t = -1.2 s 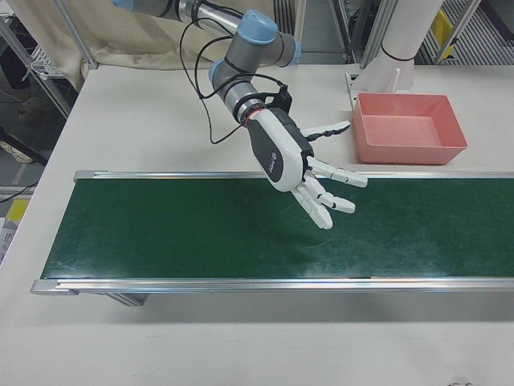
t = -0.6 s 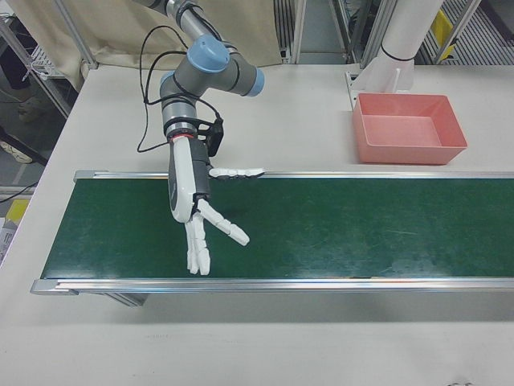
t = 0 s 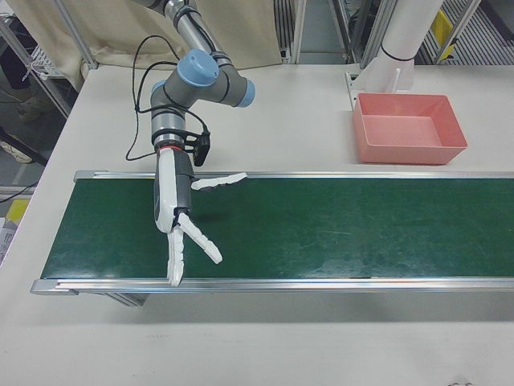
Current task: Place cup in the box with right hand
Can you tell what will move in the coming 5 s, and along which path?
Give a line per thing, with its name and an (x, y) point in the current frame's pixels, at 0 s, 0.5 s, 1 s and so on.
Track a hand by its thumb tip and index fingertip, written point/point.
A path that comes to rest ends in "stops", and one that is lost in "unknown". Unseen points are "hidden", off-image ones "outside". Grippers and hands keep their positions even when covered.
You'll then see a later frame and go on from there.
blue plastic cup: hidden hidden hidden hidden hidden hidden (377, 216) (318, 216) (269, 215) (257, 207) (298, 171)
white five-fingered robot hand: (245, 175)/(220, 261) (249, 175)/(225, 260) (252, 175)/(231, 259) (256, 175)/(236, 258) (263, 176)/(245, 258) (271, 178)/(255, 258) (277, 179)/(264, 258) (278, 179)/(266, 258) (275, 181)/(268, 252) (261, 190)/(273, 231) (297, 157)/(318, 187)

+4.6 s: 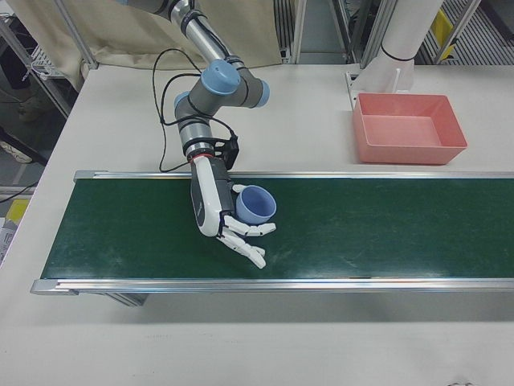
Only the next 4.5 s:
blue plastic cup: (255, 206) (307, 163) (360, 120) (412, 77) (413, 75) (400, 99) (385, 129) (380, 139) stops
white five-fingered robot hand: (259, 191)/(274, 227) (305, 150)/(328, 179) (352, 109)/(382, 131) (399, 68)/(436, 82) (400, 64)/(442, 83) (401, 58)/(443, 88) (403, 51)/(443, 93) (417, 42)/(459, 87) (395, 63)/(424, 110) (326, 116)/(323, 170)

